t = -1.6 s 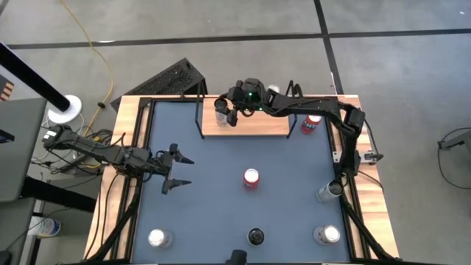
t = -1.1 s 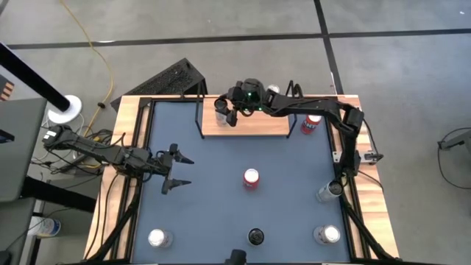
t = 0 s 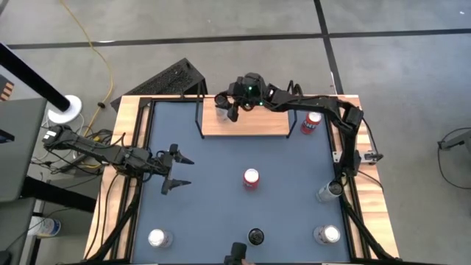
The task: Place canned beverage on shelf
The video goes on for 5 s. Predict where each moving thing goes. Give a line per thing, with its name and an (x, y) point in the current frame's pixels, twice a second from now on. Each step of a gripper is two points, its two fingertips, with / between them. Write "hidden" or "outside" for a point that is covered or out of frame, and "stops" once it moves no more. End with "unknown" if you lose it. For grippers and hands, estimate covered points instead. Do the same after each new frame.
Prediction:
silver can with black top: (222, 107) (222, 102) (222, 96) (225, 93) (224, 92) (223, 93) stops
robot's right gripper: (218, 103)/(220, 95) (219, 90)/(222, 82) (218, 90)/(221, 82) (221, 87)/(223, 79) (220, 86)/(223, 78) (219, 87)/(222, 80) (215, 89)/(218, 82) (217, 89)/(220, 81) (217, 91)/(221, 81) stops

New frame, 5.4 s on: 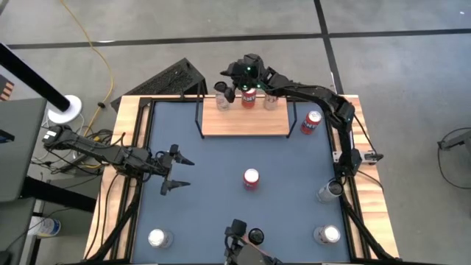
robot's right gripper: (215, 87)/(220, 74) (212, 103)/(212, 86) (231, 161)/(225, 145) (253, 174)/(257, 156) (252, 182)/(257, 165) (245, 175)/(253, 160) (244, 177)/(253, 163) (245, 179)/(254, 165) (241, 175)/(250, 160) (246, 179)/(255, 164) (245, 180)/(254, 165)

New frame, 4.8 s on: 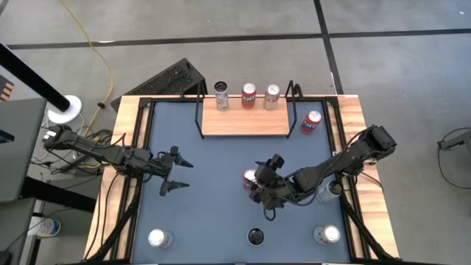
red soda can: (251, 179) (250, 178) (251, 179) (250, 157) (250, 136) (249, 121) (248, 117) (248, 114) stops
robot's left gripper: (194, 168)/(190, 185) (194, 168)/(190, 185) (193, 168)/(190, 185) (193, 168)/(190, 186) (193, 167)/(189, 185) (194, 163)/(191, 181) (194, 161)/(192, 180) (195, 156)/(193, 174) (195, 155)/(193, 173) (195, 156)/(193, 174) (195, 159)/(192, 178)
robot's right gripper: (246, 177)/(255, 162) (243, 181)/(252, 167) (245, 181)/(252, 170) (247, 170)/(251, 156) (241, 138)/(241, 125) (246, 124)/(244, 113) (246, 119)/(244, 108) (245, 117)/(244, 106) (245, 118)/(244, 101) (241, 113)/(240, 96) (242, 138)/(240, 125)

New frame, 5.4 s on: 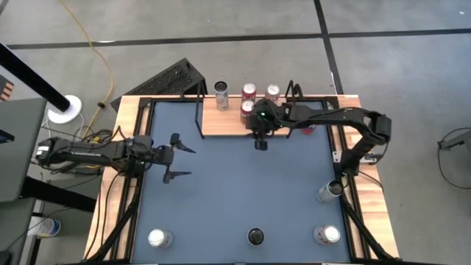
robot's right gripper: (246, 135)/(246, 129) (246, 130)/(246, 130) (246, 130)/(246, 130) (244, 128)/(244, 128) (246, 124)/(246, 124) (249, 118)/(249, 118) (250, 113)/(250, 113) (251, 115)/(251, 115) (253, 111)/(253, 111) (249, 125)/(249, 125) (256, 166)/(256, 166)

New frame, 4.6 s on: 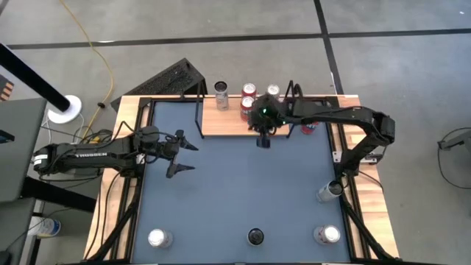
robot's left gripper: (198, 151)/(195, 168) (199, 162)/(192, 180) (199, 168)/(192, 186) (199, 168)/(192, 186) (199, 168)/(192, 186) (199, 167)/(192, 186) (200, 163)/(194, 182) (200, 163)/(194, 182) (200, 165)/(193, 184) stops
robot's right gripper: (249, 129)/(249, 129) (259, 171)/(259, 171) (267, 199)/(267, 199) (250, 231)/(250, 230) (245, 246)/(243, 233) (248, 247)/(246, 230) (245, 241)/(244, 224) (241, 228)/(242, 212) (245, 233)/(250, 220) (247, 235)/(254, 222) (247, 232)/(255, 217)

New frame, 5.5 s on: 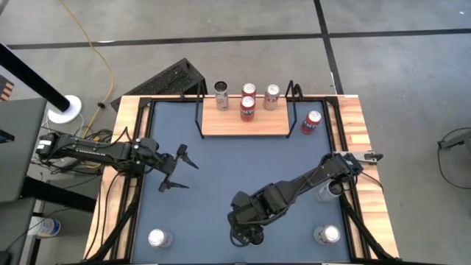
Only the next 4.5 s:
silver can with black top: (255, 236) hidden hidden hidden hidden hidden hidden (244, 138) (247, 145) (250, 152)
robot's left gripper: (199, 169)/(190, 188) (198, 170)/(189, 188) (198, 171)/(189, 189) (198, 171)/(189, 189) (198, 171)/(189, 189) (198, 171)/(189, 189) (199, 164)/(192, 182) (199, 146)/(195, 165) (198, 138)/(196, 157) (198, 136)/(196, 155)
robot's right gripper: (244, 230)/(255, 215) (249, 235)/(263, 224) (249, 238)/(264, 228) (249, 242)/(264, 232) (253, 241)/(264, 234) (257, 225)/(263, 214) (243, 166)/(243, 154) (247, 134)/(245, 123) (248, 140)/(246, 130) (254, 154)/(252, 144)

